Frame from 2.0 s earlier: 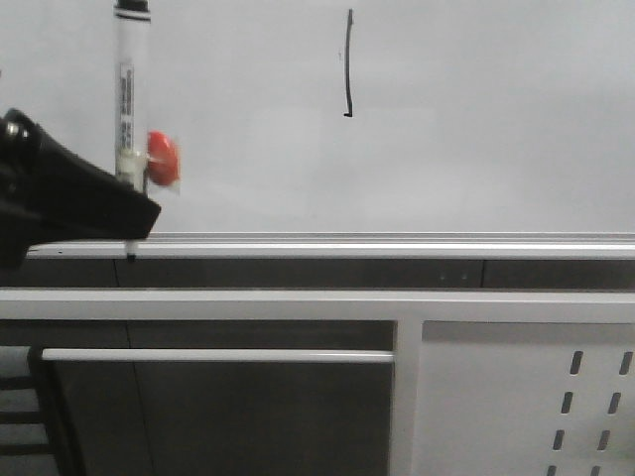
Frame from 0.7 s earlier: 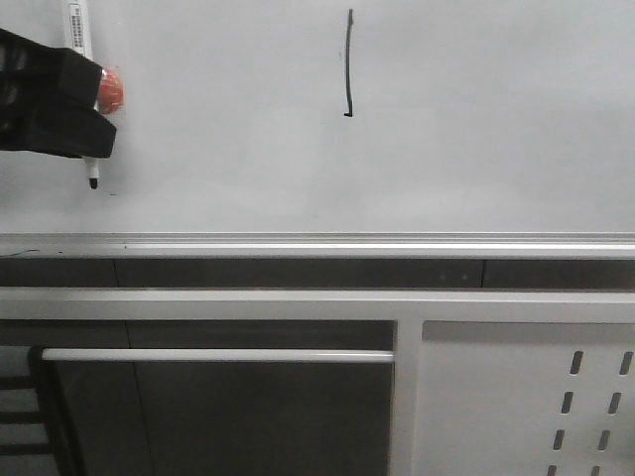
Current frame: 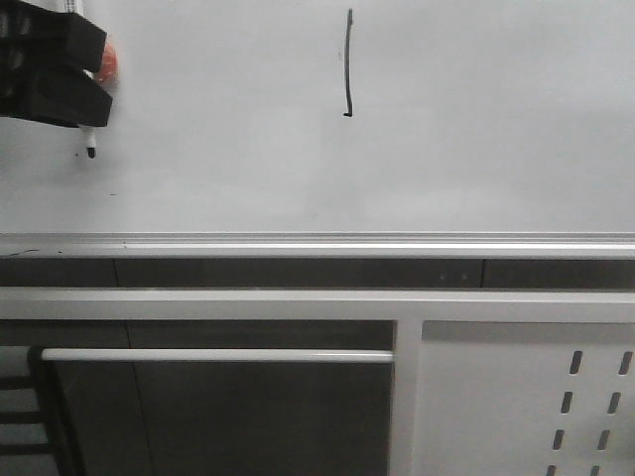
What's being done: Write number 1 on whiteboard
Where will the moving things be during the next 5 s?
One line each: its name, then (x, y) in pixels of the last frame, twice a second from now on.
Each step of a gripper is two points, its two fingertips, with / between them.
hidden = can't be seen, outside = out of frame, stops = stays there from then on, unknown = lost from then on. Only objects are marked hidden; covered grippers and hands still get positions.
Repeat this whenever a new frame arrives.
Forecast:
black robot gripper: (107, 110)/(78, 110) (111, 108)/(81, 109) (113, 106)/(83, 108) (115, 106)/(83, 107) (112, 102)/(68, 104) (38, 81)/(2, 83) outside outside outside outside outside

